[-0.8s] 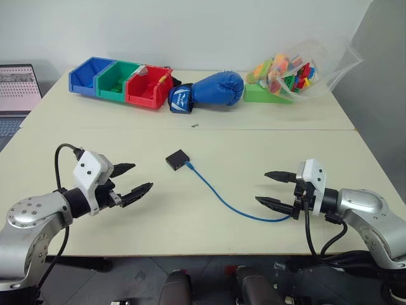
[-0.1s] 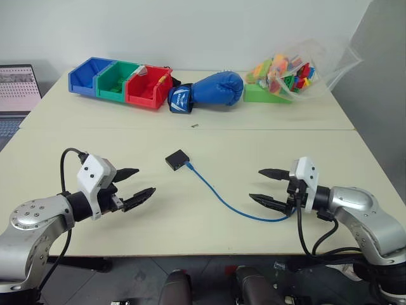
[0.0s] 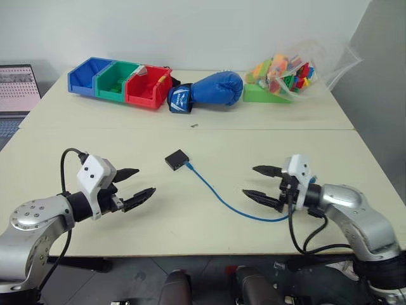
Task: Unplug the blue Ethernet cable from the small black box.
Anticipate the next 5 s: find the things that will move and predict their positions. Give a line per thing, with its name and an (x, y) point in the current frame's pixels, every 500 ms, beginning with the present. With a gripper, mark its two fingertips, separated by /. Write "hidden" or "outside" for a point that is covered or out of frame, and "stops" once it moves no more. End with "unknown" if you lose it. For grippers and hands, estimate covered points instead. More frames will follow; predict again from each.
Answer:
small black box: (178, 159) (178, 159) (176, 159) (185, 158) (199, 166) (195, 178) (190, 179) (191, 180) (192, 185) (193, 189) (194, 189)
blue Ethernet cable: (247, 211) (247, 211) (247, 211) (257, 212) (278, 212) (282, 212) (283, 211) (282, 212) (280, 216) (280, 219) (280, 220)
left gripper: (140, 170)/(156, 189) (135, 172)/(150, 191) (136, 171)/(150, 191) (143, 165)/(156, 183) (170, 169)/(178, 183) (186, 173)/(190, 186) (189, 176)/(192, 184) (190, 179)/(193, 185) (191, 183)/(192, 190) (192, 187)/(192, 194) (193, 187)/(193, 194)
right gripper: (252, 168)/(242, 191) (207, 164)/(195, 174) (193, 163)/(185, 169) (199, 159)/(196, 163) (214, 160)/(213, 164) (210, 167)/(209, 172) (206, 167)/(206, 173) (207, 169)/(207, 184) (211, 168)/(207, 188) (212, 174)/(207, 191) (210, 177)/(207, 188)

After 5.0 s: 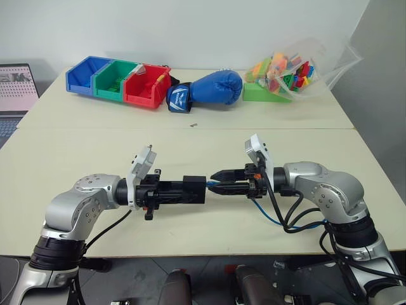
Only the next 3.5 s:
small black box: (194, 189) (190, 189) (184, 187) (178, 173) (145, 130) (144, 135) (144, 140) (144, 142)
blue Ethernet cable: (280, 220) (288, 224) (297, 222) (306, 203) (309, 207) stops
left gripper: (193, 187)/(193, 194) (189, 187)/(190, 194) (185, 185)/(186, 193) (178, 172)/(181, 178) (145, 129)/(152, 133) (130, 139)/(141, 147) (115, 150)/(130, 160) (105, 156)/(123, 168)
right gripper: (210, 177)/(207, 188) (221, 182)/(219, 189) (238, 174)/(236, 178) (261, 143)/(257, 147) (231, 131)/(219, 155) (246, 137)/(233, 160) (260, 144)/(246, 164) (269, 147)/(254, 167)

